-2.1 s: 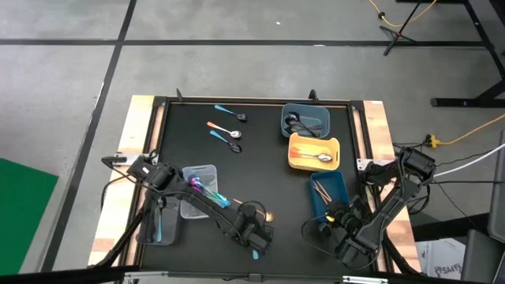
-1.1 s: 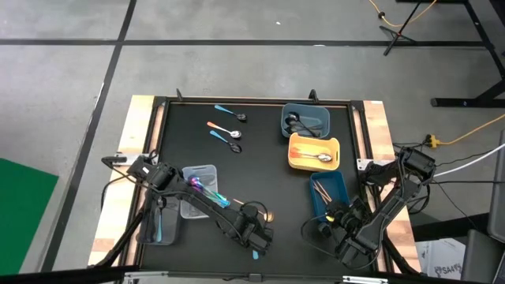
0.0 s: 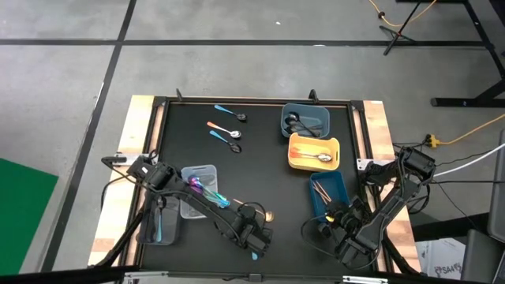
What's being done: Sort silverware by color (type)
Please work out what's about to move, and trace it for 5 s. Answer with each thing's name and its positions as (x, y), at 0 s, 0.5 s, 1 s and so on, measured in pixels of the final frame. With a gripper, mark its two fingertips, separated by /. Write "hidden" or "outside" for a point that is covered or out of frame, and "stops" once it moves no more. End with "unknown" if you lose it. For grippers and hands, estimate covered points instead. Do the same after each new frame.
robot's left gripper: (251, 232)/(253, 232) (251, 232)/(253, 232) (251, 230)/(253, 231) (252, 231)/(254, 231) (251, 232)/(253, 233) (251, 232)/(253, 232) (249, 231)/(250, 231) (254, 230)/(254, 230) (259, 223)/(259, 223) (248, 212)/(248, 212) (236, 212)/(236, 212)
robot's right gripper: (326, 208)/(330, 205) (326, 208)/(330, 205) (326, 208)/(330, 205) (326, 208)/(330, 205) (326, 208)/(330, 205) (326, 208)/(330, 205) (326, 208)/(330, 205) (326, 208)/(330, 205) (332, 208)/(336, 204) (327, 205)/(331, 202) (308, 204)/(312, 199)

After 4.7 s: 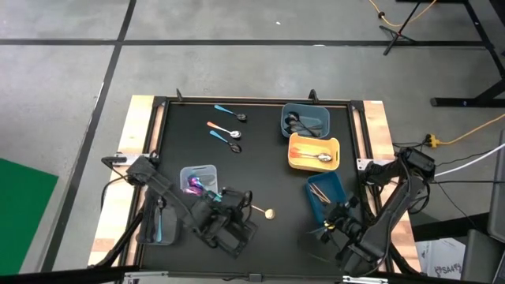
robot's left gripper: (239, 212)/(239, 212) (235, 204)/(235, 204) (198, 170)/(198, 170) (172, 191)/(172, 191) (164, 208)/(164, 208) (161, 213)/(162, 213) (162, 214)/(163, 214) (160, 213)/(165, 215) stops
robot's right gripper: (319, 206)/(323, 202) (302, 204)/(305, 199) (297, 200)/(301, 196) (296, 199)/(300, 195) (294, 200)/(297, 196) (291, 200)/(294, 196) (288, 199)/(292, 194) (287, 200)/(291, 195) (275, 212)/(278, 206) (267, 205)/(269, 200) (258, 214)/(260, 209)

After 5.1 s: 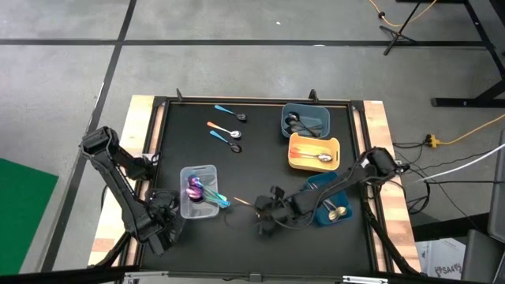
gold spoon: (257, 208) (257, 208) (257, 208) (256, 208) (258, 206) (274, 203) (300, 199) (319, 195) (326, 196) stops
robot's left gripper: (161, 214)/(167, 216) (166, 211)/(171, 214) (167, 214)/(172, 216) (167, 214)/(172, 216) (172, 211)/(177, 213) (173, 210)/(178, 213) (173, 210)/(178, 213) (173, 210)/(178, 213) (172, 211)/(177, 213) (178, 222)/(183, 225) (212, 195)/(215, 199)
robot's right gripper: (257, 215)/(259, 210) (258, 213)/(260, 208) (258, 212)/(260, 208) (259, 209)/(259, 208) (261, 208)/(261, 208) (272, 207)/(272, 207) (304, 206)/(304, 206) (324, 199)/(324, 199) (331, 198)/(331, 198) stops

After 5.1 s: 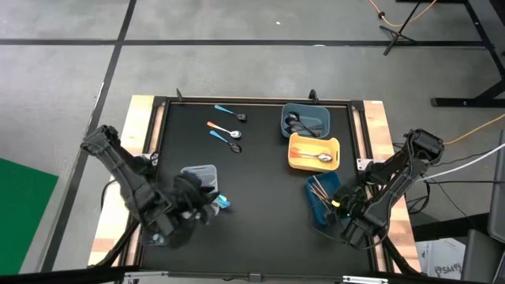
robot's left gripper: (215, 188)/(220, 193) (225, 164)/(229, 169) (227, 146)/(229, 151) (228, 131)/(230, 136) (230, 122)/(231, 127) (233, 128)/(233, 133) (228, 130)/(227, 135) (229, 138)/(229, 143) (231, 139)/(231, 144) stops
robot's right gripper: (330, 200)/(330, 200) (329, 201)/(332, 199) (330, 201)/(333, 199) (336, 196)/(339, 194) (325, 189)/(328, 186) (320, 175)/(322, 172) (318, 166)/(321, 163) (314, 167)/(317, 164) stops

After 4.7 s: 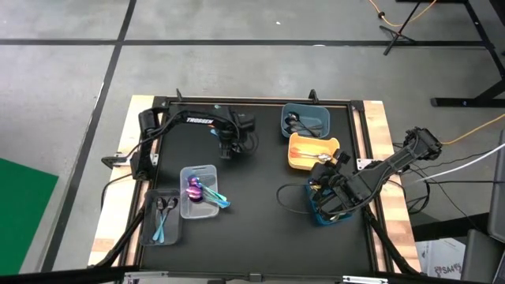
robot's left gripper: (226, 142)/(226, 147) (229, 141)/(229, 146) (232, 144)/(232, 149) (234, 147)/(234, 148) (249, 147)/(249, 147) (249, 144)/(249, 144) (237, 155)/(237, 156) (229, 179)/(229, 179) (214, 206)/(215, 206) (182, 222)/(182, 222) (165, 211)/(166, 211)
robot's right gripper: (314, 168)/(316, 164) (313, 168)/(316, 164) (313, 168)/(316, 164) (313, 168)/(316, 164) (314, 168)/(316, 164) (314, 164)/(315, 160) (314, 159)/(315, 156) (306, 145)/(308, 141) (277, 146)/(278, 142) (267, 141)/(268, 137) (267, 140)/(267, 136)

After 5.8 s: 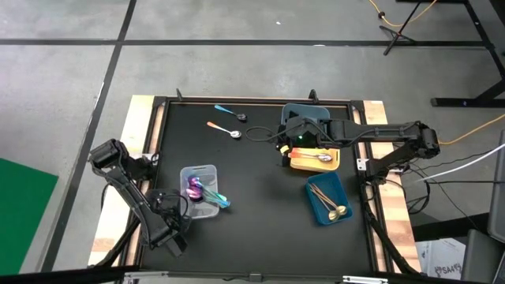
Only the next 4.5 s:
robot's left gripper: (165, 210)/(166, 210) (165, 210)/(166, 210) (163, 209)/(167, 211) (162, 209)/(168, 211) (163, 210)/(169, 212) (165, 214)/(171, 216) (191, 211)/(196, 214) (203, 199)/(208, 203) (208, 189)/(213, 193) (207, 197)/(211, 201)
robot's right gripper: (267, 140)/(267, 136) (267, 141)/(267, 136) (267, 141)/(267, 136) (267, 140)/(267, 136) (267, 140)/(267, 136) (267, 141)/(267, 136) (267, 141)/(267, 136) (258, 129)/(259, 125) (246, 113)/(246, 109) (219, 111)/(220, 107)

